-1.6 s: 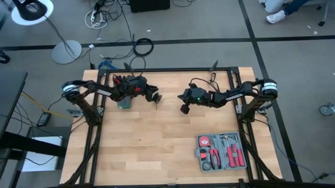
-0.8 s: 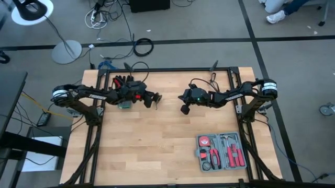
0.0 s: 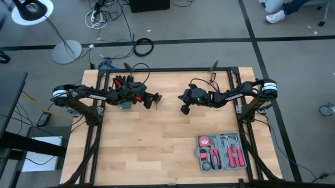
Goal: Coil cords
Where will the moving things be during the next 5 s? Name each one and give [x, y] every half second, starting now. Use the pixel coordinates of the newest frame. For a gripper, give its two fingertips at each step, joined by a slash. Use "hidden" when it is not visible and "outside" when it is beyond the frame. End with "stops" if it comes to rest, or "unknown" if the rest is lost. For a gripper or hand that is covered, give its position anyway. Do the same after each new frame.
thin dark cord: [157, 106] [157, 105] [157, 104] [157, 104] [157, 104] [157, 104] [157, 104] [157, 104] [157, 104] [160, 103] [163, 102]

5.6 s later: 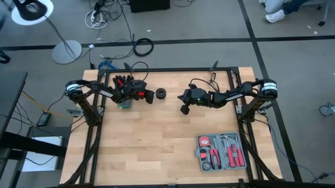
robot's left gripper: [153, 91]/[155, 92] [154, 89]/[155, 91] [153, 91]/[154, 93] [149, 99]/[150, 101] [149, 97]/[150, 99] [154, 86]/[155, 88] [161, 77]/[162, 79] [160, 77]/[163, 82] [159, 77]/[163, 84] [158, 84]/[162, 90] [156, 86]/[159, 92]

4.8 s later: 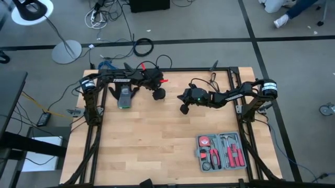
black cord spool: [160, 93] [158, 94] [156, 99] [155, 103] stops
thin dark cord: [164, 100] [163, 99] [162, 103] [160, 108] [159, 109] [160, 108] [161, 108] [162, 106] [162, 106] [168, 104] [175, 102]
robot's left gripper: [157, 84]/[160, 91] [155, 87]/[159, 93] [153, 91]/[157, 98] [153, 96]/[157, 102] stops
robot's right gripper: [177, 97]/[177, 97] [169, 102]/[169, 102] [161, 104]/[162, 101] [164, 104]/[165, 100] [161, 111]/[162, 107] [159, 110]/[160, 106] [162, 110]/[163, 106] [162, 109]/[164, 106] [161, 108]/[162, 105] [162, 105]/[163, 105] [179, 106]/[179, 106]

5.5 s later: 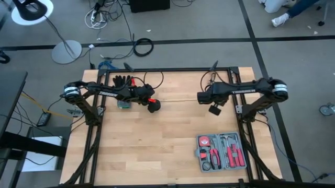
thin dark cord: [182, 101] [184, 105] [185, 107] [185, 107] [190, 108] [202, 109] [204, 111] [204, 112] [205, 112] stops
robot's right gripper: [222, 100]/[222, 100] [206, 100]/[208, 96] [168, 104]/[169, 97] [161, 104]/[162, 100] [183, 107]/[183, 107] [218, 109]/[218, 108] [190, 101]/[190, 97] [165, 103]/[166, 97] [167, 107]/[167, 105] [199, 110]/[199, 110] [218, 107]/[218, 107]

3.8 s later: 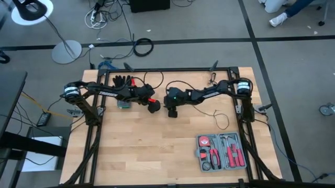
robot's right gripper: [164, 106]/[164, 101] [182, 108]/[182, 108] [221, 110]/[221, 110] [191, 103]/[192, 99] [166, 105]/[167, 100] [174, 107]/[174, 106] [215, 110]/[215, 110] [196, 105]/[196, 104] [165, 98]/[166, 93] [163, 100]/[164, 95] [181, 106]/[181, 106]

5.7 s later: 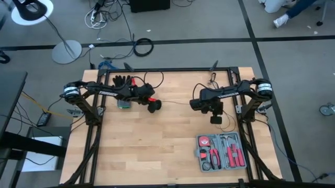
robot's right gripper: [222, 112]/[222, 111] [201, 104]/[202, 101] [167, 106]/[167, 102] [165, 103]/[166, 103] [197, 108]/[197, 108] [206, 102]/[206, 100] [169, 98]/[170, 93] [166, 103]/[166, 102] [186, 108]/[186, 108] [191, 104]/[191, 104] [165, 108]/[165, 105]

